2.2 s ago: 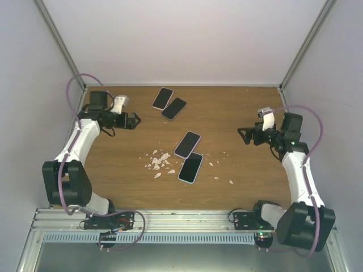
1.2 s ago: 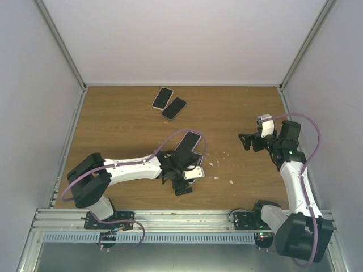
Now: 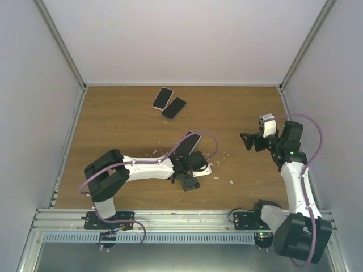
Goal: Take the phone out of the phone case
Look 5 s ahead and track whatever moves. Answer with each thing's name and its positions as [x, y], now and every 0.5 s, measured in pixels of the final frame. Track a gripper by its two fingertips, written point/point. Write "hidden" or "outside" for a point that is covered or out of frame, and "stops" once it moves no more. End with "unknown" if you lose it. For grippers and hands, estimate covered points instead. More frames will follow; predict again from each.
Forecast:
light blue phone case: [191, 168] [189, 166] [188, 165] [189, 165] [192, 167] [196, 170] [197, 166] [192, 136] [189, 104] [196, 101] [204, 98]
black smartphone: [191, 168] [189, 166] [188, 165] [189, 165] [192, 167] [196, 170] [197, 165] [192, 135] [189, 104] [196, 101] [204, 98]
phone in lilac case: [187, 144] [189, 144] [191, 144] [192, 145] [194, 148] [195, 150] stops
robot's left gripper: [189, 164]/[194, 184] [185, 162]/[191, 182] [171, 158]/[180, 176] [178, 158]/[187, 175] [186, 161]/[192, 175] [185, 166]/[190, 181] [190, 166]/[194, 182] [179, 118]/[190, 132] [176, 102]/[189, 116] [185, 95]/[199, 107] [193, 97]/[206, 110]
robot's right gripper: [241, 135]/[260, 129] [242, 135]/[260, 129] [242, 135]/[261, 129] [243, 134]/[261, 129] [243, 134]/[262, 128] [244, 133]/[263, 127] [246, 118]/[266, 109] [237, 102]/[251, 98] [218, 98]/[225, 98] [206, 100]/[211, 102] [207, 98]/[208, 99]

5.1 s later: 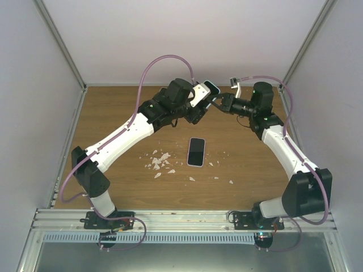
light blue phone case: [206, 97] [211, 101] [212, 113] [207, 125] [199, 136] [195, 146] [192, 146] [186, 127] [181, 110] [181, 109] [184, 115]
black smartphone: [206, 97] [211, 101] [212, 113] [207, 125] [199, 136] [195, 146] [192, 147] [186, 127] [181, 110] [181, 109] [184, 115]
robot's left gripper: [193, 97]/[207, 111] [189, 96]/[204, 115] [167, 107]/[180, 125] [167, 131]/[174, 154] [180, 119]/[183, 142] [186, 133]/[187, 148] [191, 141]/[191, 143] [175, 117]/[175, 119] [164, 102]/[164, 104] [163, 103]/[163, 104] [162, 94]/[165, 115]
robot's right gripper: [207, 99]/[208, 99] [218, 99]/[219, 100] [220, 112]/[220, 110] [213, 126]/[212, 124] [204, 130]/[204, 128] [198, 146]/[198, 143] [198, 148]/[198, 145] [204, 128]/[206, 107] [201, 125]/[199, 109] [199, 112]/[198, 110] [201, 116]/[201, 114]

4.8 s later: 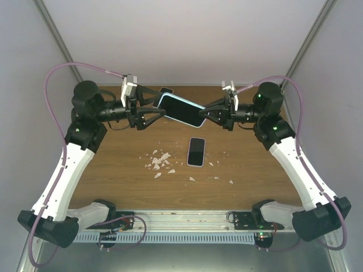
light blue phone case: [181, 110] [188, 125] [191, 136] [192, 139] [182, 116] [180, 112] [178, 110] [180, 111] [183, 112] [191, 114] [194, 114]
black smartphone: [181, 110] [188, 125] [191, 136] [192, 139] [182, 116] [180, 113] [178, 110] [180, 111] [183, 112] [191, 114] [194, 114]
robot's left gripper: [162, 95]/[165, 112] [163, 102]/[166, 122] [181, 125]/[181, 142] [181, 137]/[181, 143] [172, 122]/[173, 125] [169, 117]/[169, 120] [173, 121]/[173, 122] [174, 122]/[174, 123] [178, 122]/[178, 123] [171, 116]/[172, 123] [172, 127]/[173, 131]
robot's right gripper: [200, 112]/[200, 110] [203, 124]/[203, 122] [203, 134]/[204, 132] [204, 136]/[204, 134] [198, 127]/[201, 105] [195, 114]/[195, 94] [191, 110]/[191, 100] [188, 107]/[187, 101] [189, 103]/[189, 102] [200, 105]/[200, 104] [201, 107]/[201, 106]

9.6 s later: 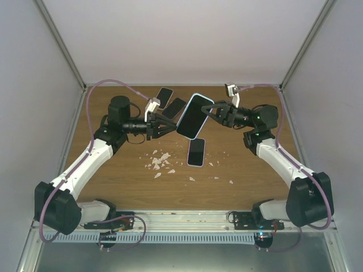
light blue phone case: [195, 116] [190, 121] [185, 126] [183, 130] [182, 134] [179, 131] [171, 126] [163, 124] [160, 125] [158, 126] [157, 126]
black smartphone: [195, 116] [190, 121] [185, 126] [183, 130] [182, 134] [179, 131] [172, 125] [164, 122] [161, 123] stops
robot's left gripper: [175, 125]/[176, 127] [176, 126]/[176, 129] [176, 127]/[177, 131] [179, 129]/[179, 133] [179, 132]/[178, 134] [175, 130]/[175, 131] [168, 125]/[168, 125] [159, 125]/[160, 123] [155, 127]/[155, 125] stops
robot's right gripper: [201, 109]/[201, 108] [197, 112]/[197, 111] [189, 120]/[189, 118] [187, 124]/[187, 122] [183, 126]/[182, 125] [184, 123]/[183, 121] [187, 118]/[189, 112] [169, 128]/[177, 111] [162, 135]/[169, 117] [159, 136]/[164, 120] [159, 136]/[163, 122]

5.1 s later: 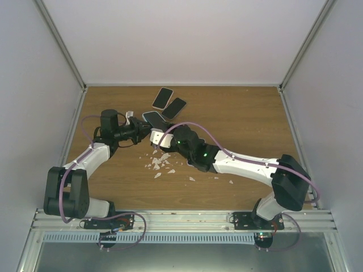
light blue phone case: [157, 126] [156, 126] [155, 126] [153, 127] [152, 127] [156, 129] [158, 137] [153, 139] [143, 136] stops
black smartphone: [158, 123] [157, 123] [157, 123] [157, 120] [160, 111] [176, 107] [183, 122] [179, 140] [175, 142] [170, 144] [169, 144]
robot's left gripper: [154, 127]/[154, 125] [152, 126]/[152, 124] [152, 126]/[153, 124] [152, 128]/[152, 126] [150, 129]/[150, 128] [152, 130]/[153, 129] [154, 139]/[155, 138] [147, 139]/[148, 138] [139, 137]/[140, 136] stops
robot's right gripper: [159, 135]/[163, 122] [158, 130]/[160, 121] [158, 127]/[158, 126] [158, 128]/[159, 126] [162, 114]/[163, 113] [180, 112]/[181, 111] [185, 126]/[185, 124] [176, 140]/[177, 138] [171, 140]/[172, 138] [166, 148]/[167, 145] [165, 154]/[166, 146]

